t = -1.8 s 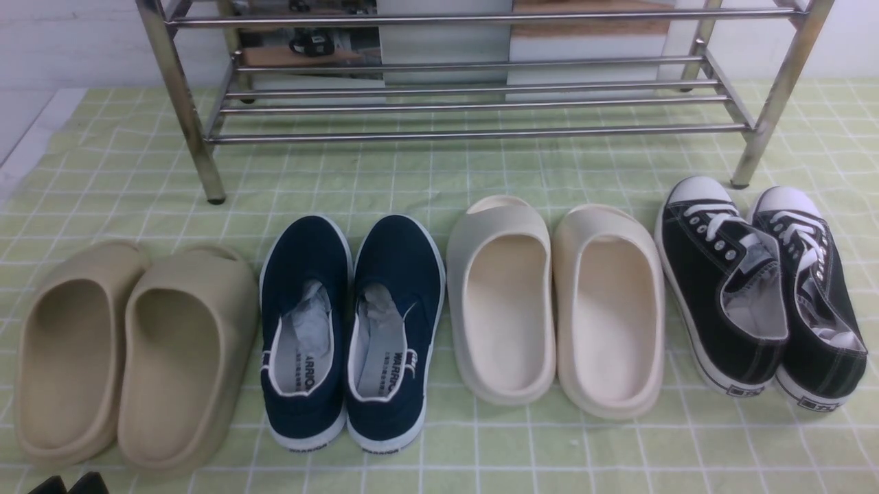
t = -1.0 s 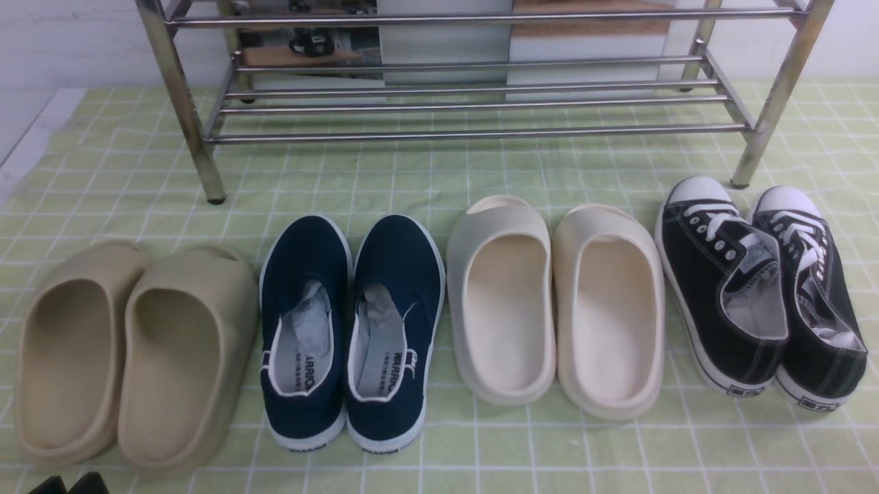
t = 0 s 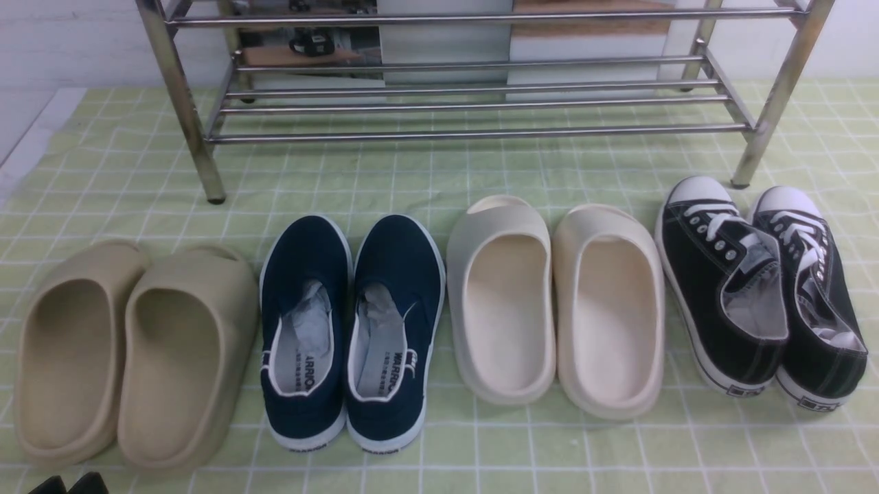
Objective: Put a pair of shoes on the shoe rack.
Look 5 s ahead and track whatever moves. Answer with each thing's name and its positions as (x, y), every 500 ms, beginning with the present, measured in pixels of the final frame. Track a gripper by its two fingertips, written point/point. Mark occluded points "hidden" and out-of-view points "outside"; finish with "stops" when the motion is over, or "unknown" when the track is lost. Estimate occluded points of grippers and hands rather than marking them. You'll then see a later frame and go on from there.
black lace-up sneaker: (722, 284) (722, 284) (722, 284) (722, 284) (736, 283) (721, 204) (666, 128) (630, 105) (617, 96) (617, 99) (625, 99)
robot's right gripper: outside (859, 195)/(861, 195) (682, 340)/(723, 330) (687, 318)/(746, 309) (705, 303)/(706, 302) (731, 211)/(732, 211) (657, 133)/(658, 133) (620, 96)/(622, 96) (593, 86)/(627, 76) (595, 121)/(615, 116) (621, 105)/(622, 105)

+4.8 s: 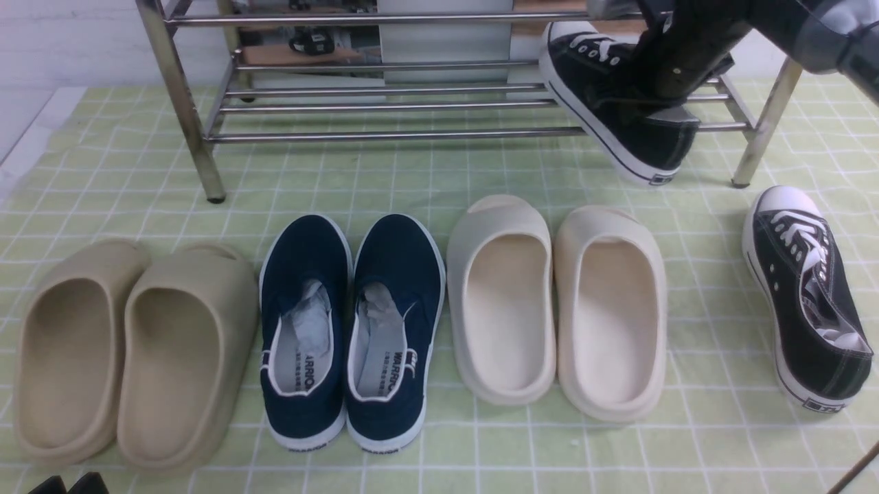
black lace-up sneaker: (618, 103) (635, 93) (619, 102) stops
black lace-up sneaker: (808, 298) (808, 298) (808, 298) (808, 298) (808, 298) (808, 298) (796, 202) (738, 123) (705, 103) (702, 105) (697, 109)
robot's right gripper: (620, 116)/(622, 116) (634, 91)/(635, 90) (599, 78)/(626, 73) (645, 27)/(692, 20) (787, 219)/(842, 222) (774, 299)/(810, 300) (787, 207)/(799, 206) (721, 123)/(731, 122) (692, 105)/(701, 104) (670, 93)/(713, 90) (689, 138)/(726, 134)

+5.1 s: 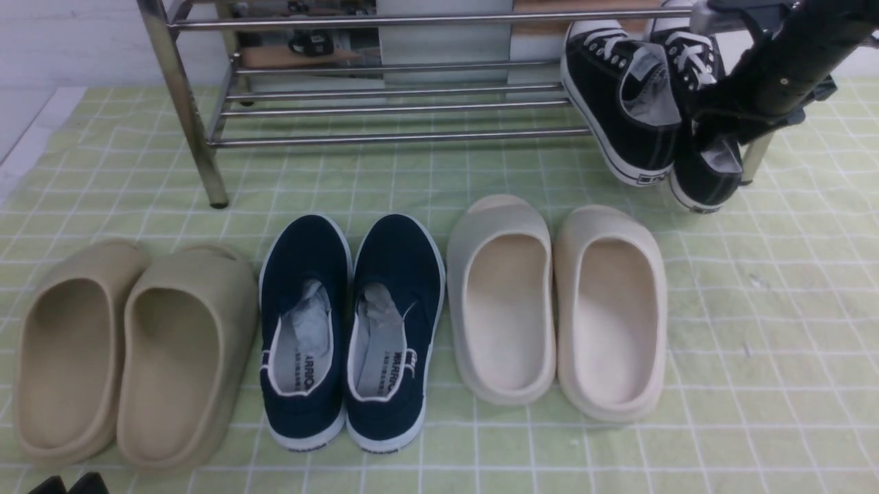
black lace-up sneaker: (696, 110) (696, 108) (695, 106) (689, 96) (692, 91) (693, 94) (693, 98) stops
robot's right gripper: (695, 144)/(733, 139) (775, 142)/(777, 142) (718, 229)/(718, 229) (715, 167)/(715, 167) (723, 151)/(726, 150) (741, 101)/(760, 97) outside outside outside outside outside

